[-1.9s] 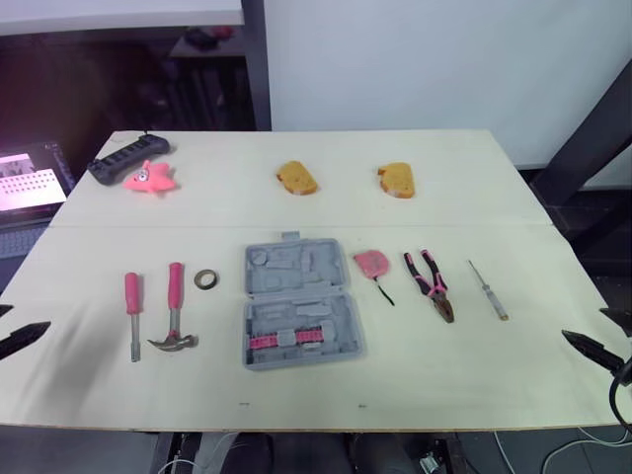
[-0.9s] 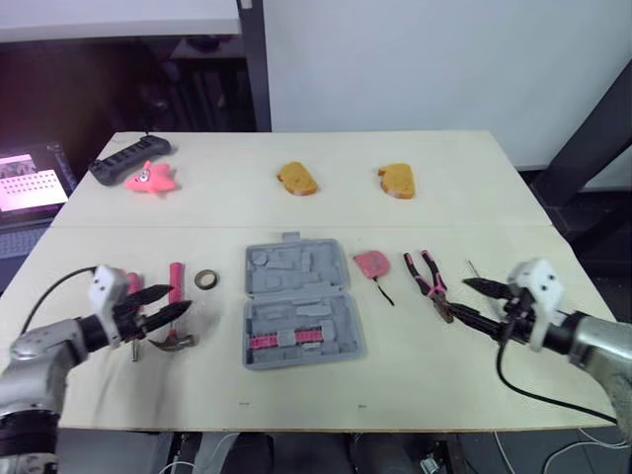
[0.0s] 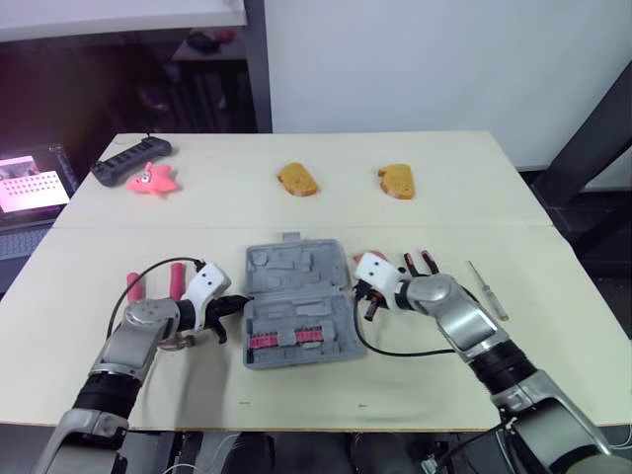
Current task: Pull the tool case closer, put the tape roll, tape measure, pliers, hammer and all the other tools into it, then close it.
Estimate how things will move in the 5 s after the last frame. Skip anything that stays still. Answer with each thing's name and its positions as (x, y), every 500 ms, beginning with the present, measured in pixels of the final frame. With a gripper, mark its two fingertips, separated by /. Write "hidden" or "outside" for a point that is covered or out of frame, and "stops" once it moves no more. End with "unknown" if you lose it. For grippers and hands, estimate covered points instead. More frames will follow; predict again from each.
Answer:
grey tool case: (301, 302) (297, 313) (295, 364) (295, 379) stops
left gripper: (249, 297)/(250, 300) (250, 303)/(251, 306) (247, 349)/(247, 352) (244, 367)/(244, 370) (245, 367)/(245, 370) (247, 366)/(247, 369) (159, 360)/(162, 370) (71, 353)/(78, 370) (0, 348)/(10, 369) (76, 307)/(106, 323) (193, 264)/(203, 295)
right gripper: (354, 286)/(352, 290) (343, 303)/(340, 307) (349, 354)/(346, 357) (349, 364)/(346, 368) (350, 365)/(347, 369) (351, 366)/(348, 370) (428, 353)/(416, 363) (505, 340)/(484, 356) (566, 328)/(537, 350) (482, 287)/(458, 317) (364, 276)/(351, 321)

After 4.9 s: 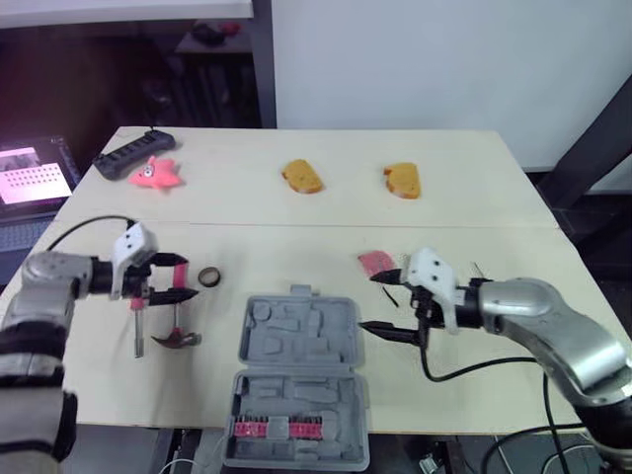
black tape roll: (206, 279) (206, 279) (206, 279) (205, 276) (205, 278) (214, 277) (229, 289) (243, 301) (255, 311) stops
left gripper: (189, 261)/(199, 291) (210, 276)/(215, 308) (213, 273)/(219, 301) (208, 272)/(216, 303) (211, 281)/(215, 288) (219, 281)/(223, 289) (234, 292)/(234, 302) (249, 302)/(246, 314) (262, 308)/(255, 326) (268, 293)/(257, 320) (266, 285)/(261, 311)
right gripper: (368, 278)/(357, 324) (346, 266)/(330, 309) (346, 266)/(329, 307) (346, 265)/(328, 305) (348, 269)/(329, 309) (349, 268)/(329, 307) (346, 269)/(326, 309) (344, 270)/(323, 310) stops

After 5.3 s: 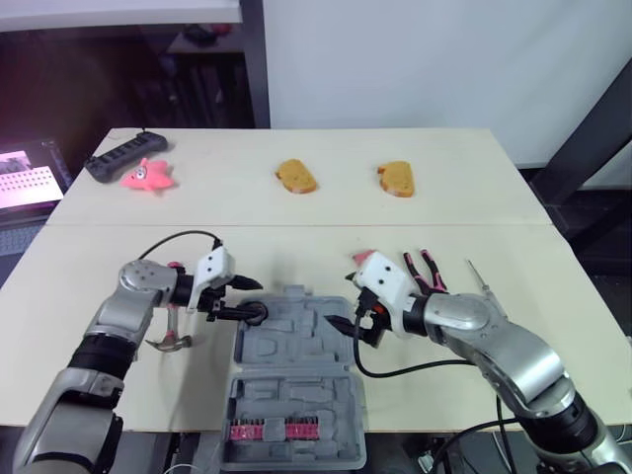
left gripper: (264, 287)/(263, 313) (264, 296)/(262, 314) (264, 304)/(262, 316) (265, 306)/(263, 317) (262, 291)/(262, 303) (164, 296)/(169, 305) (49, 324)/(75, 338) (77, 312)/(106, 336) (142, 301)/(161, 334) (182, 309)/(195, 351) (222, 318)/(228, 368)
right gripper: (345, 277)/(324, 316) (346, 277)/(324, 316) (346, 277)/(325, 315) (347, 277)/(325, 316) (353, 270)/(331, 307) (432, 282)/(404, 315) (513, 313)/(481, 342) (489, 313)/(456, 341) (441, 299)/(415, 322) (413, 289)/(396, 303) (385, 279)/(378, 284)

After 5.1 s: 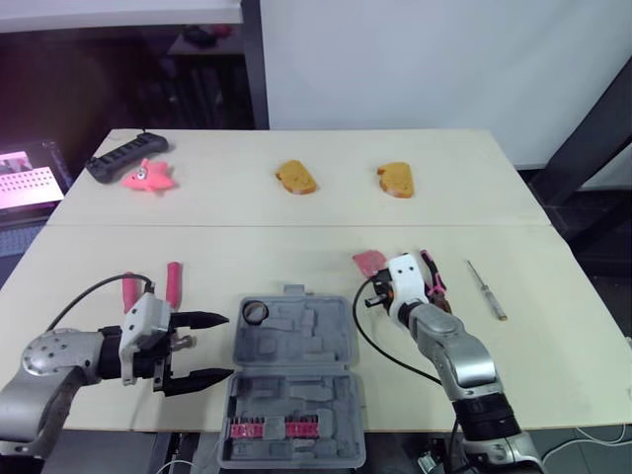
pink tape measure: (372, 265) (384, 301) (392, 369) (395, 384) (395, 385) (395, 385) (396, 387) (387, 368) (360, 339) (338, 318) (332, 317)
left gripper: (230, 320)/(235, 371) (239, 319)/(243, 370) (245, 322)/(245, 374) (247, 321)/(246, 373) (248, 323)/(247, 376) (246, 323)/(246, 379) (241, 325)/(240, 386) (237, 322)/(237, 381) (231, 314)/(234, 369) stops
right gripper: (379, 277)/(374, 280) (395, 318)/(391, 321) (399, 393)/(394, 396) (411, 400)/(385, 419) (408, 358)/(398, 410) (387, 359)/(401, 415) (383, 365)/(402, 418) (376, 346)/(388, 393) (355, 321)/(360, 359) (338, 304)/(338, 336) (331, 302)/(332, 334)

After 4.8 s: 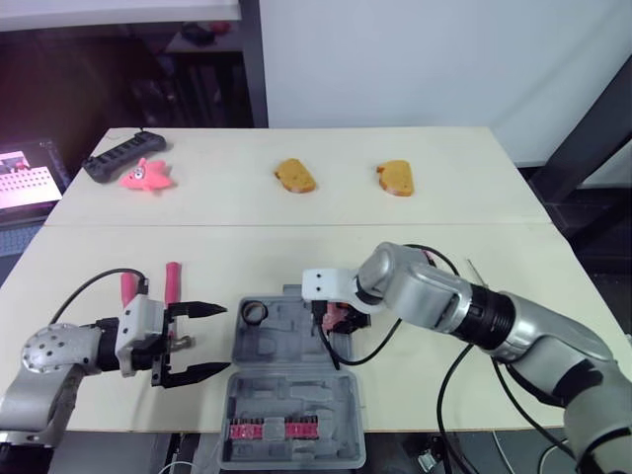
black tape roll: (255, 312) (255, 312) (255, 312) (255, 312) (255, 312) (255, 312) (255, 312) (257, 314) (261, 316) (264, 319) (265, 320)
pink and black pliers: (433, 286) (433, 286) (433, 286) (433, 286) hidden hidden (433, 286) (433, 290) (433, 297) (434, 302) (436, 303)
right gripper: (333, 301)/(334, 333) (329, 303)/(330, 337) (333, 297)/(329, 339) (331, 300)/(326, 337) (333, 305)/(329, 320) stops

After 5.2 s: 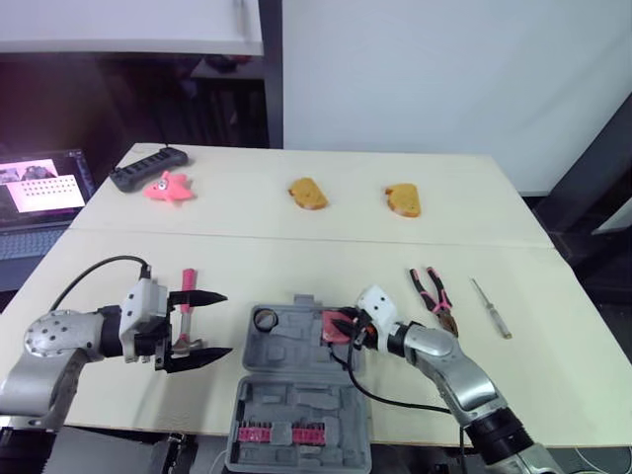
grey tool case: (300, 387) (300, 384) (299, 383) (298, 381) (298, 380) (298, 380) (298, 380) (298, 380) (298, 380) (294, 380) (290, 379)
black tape roll: (265, 320) (263, 317) (261, 316) (261, 314) (261, 313) (261, 313) (261, 313) (261, 313) (260, 313) (256, 313) (253, 313)
pink and black pliers: (437, 302) (442, 293) (441, 292) (439, 290) (439, 290) (439, 290) (441, 290) (380, 295) (295, 305) (286, 321) (277, 338)
left gripper: (228, 298)/(233, 349) (205, 298)/(213, 346) (59, 326)/(87, 357) (36, 328)/(69, 355) (137, 311)/(157, 350) (207, 311)/(217, 361) (216, 316)/(226, 368) (201, 302)/(214, 350) (179, 286)/(197, 327) (181, 293)/(193, 339) (182, 301)/(189, 350)
right gripper: (337, 310)/(331, 321) (390, 286)/(384, 299) (503, 323)/(483, 352) (518, 334)/(493, 364) (481, 314)/(452, 331) (456, 294)/(428, 307) (451, 291)/(434, 301) (396, 294)/(388, 306) (321, 298)/(318, 317) (310, 313)/(308, 333) (299, 327)/(298, 348)

